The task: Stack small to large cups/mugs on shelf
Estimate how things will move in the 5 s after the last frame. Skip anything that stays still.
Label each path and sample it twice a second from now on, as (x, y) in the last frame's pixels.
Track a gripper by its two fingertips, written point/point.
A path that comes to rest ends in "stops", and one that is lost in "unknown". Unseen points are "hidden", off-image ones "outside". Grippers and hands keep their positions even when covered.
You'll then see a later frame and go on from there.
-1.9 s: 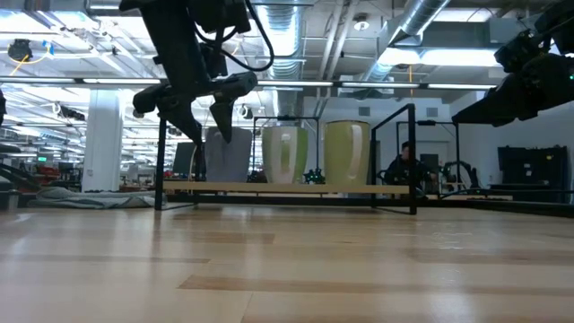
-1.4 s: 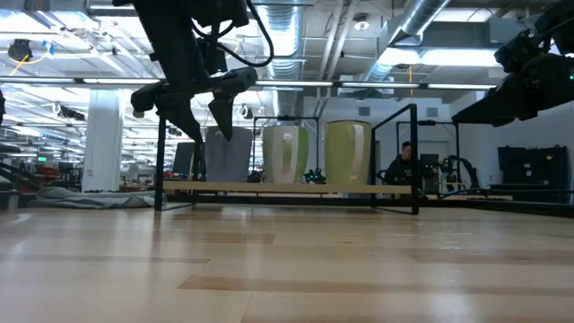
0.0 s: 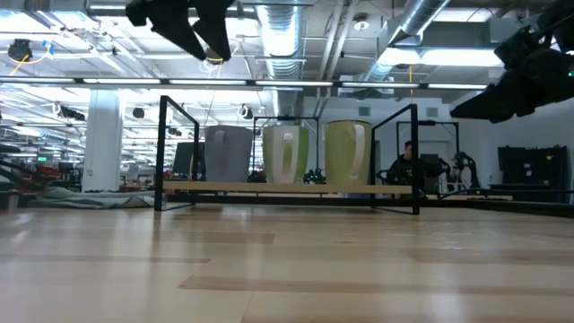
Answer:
robot's left gripper: (206, 59)/(228, 60) (186, 31)/(206, 35) (158, 54)/(177, 58) (126, 66)/(145, 72) (90, 73)/(113, 78) (86, 77)/(111, 84) (102, 76)/(124, 84) (110, 74)/(131, 78) (124, 63)/(140, 67) (137, 24)/(146, 22) outside
robot's right gripper: (456, 113)/(451, 118) (445, 64)/(442, 72) (431, 72)/(434, 76) (421, 81)/(427, 83) (429, 82)/(435, 83) (430, 89)/(436, 92) stops

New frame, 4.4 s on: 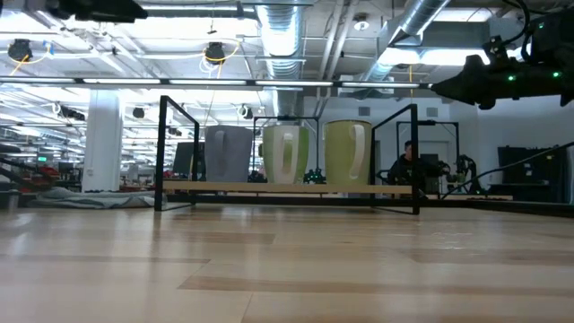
robot's left gripper: (135, 20)/(147, 17) outside (194, 29)/(196, 20) (167, 80)/(176, 78) (157, 98)/(167, 97) (145, 96)/(154, 94) (142, 103)/(149, 100) (144, 105)/(150, 102) (145, 108)/(151, 103) (150, 105)/(158, 102) (148, 109)/(157, 105)
robot's right gripper: (429, 89)/(434, 93) (428, 88)/(433, 92) (427, 87)/(430, 91) (426, 92)/(430, 96) (429, 103)/(433, 106) (432, 94)/(436, 98) (432, 100)/(440, 103) (443, 93)/(451, 96) (445, 104)/(453, 107) (445, 106)/(453, 109) (445, 112)/(453, 115)

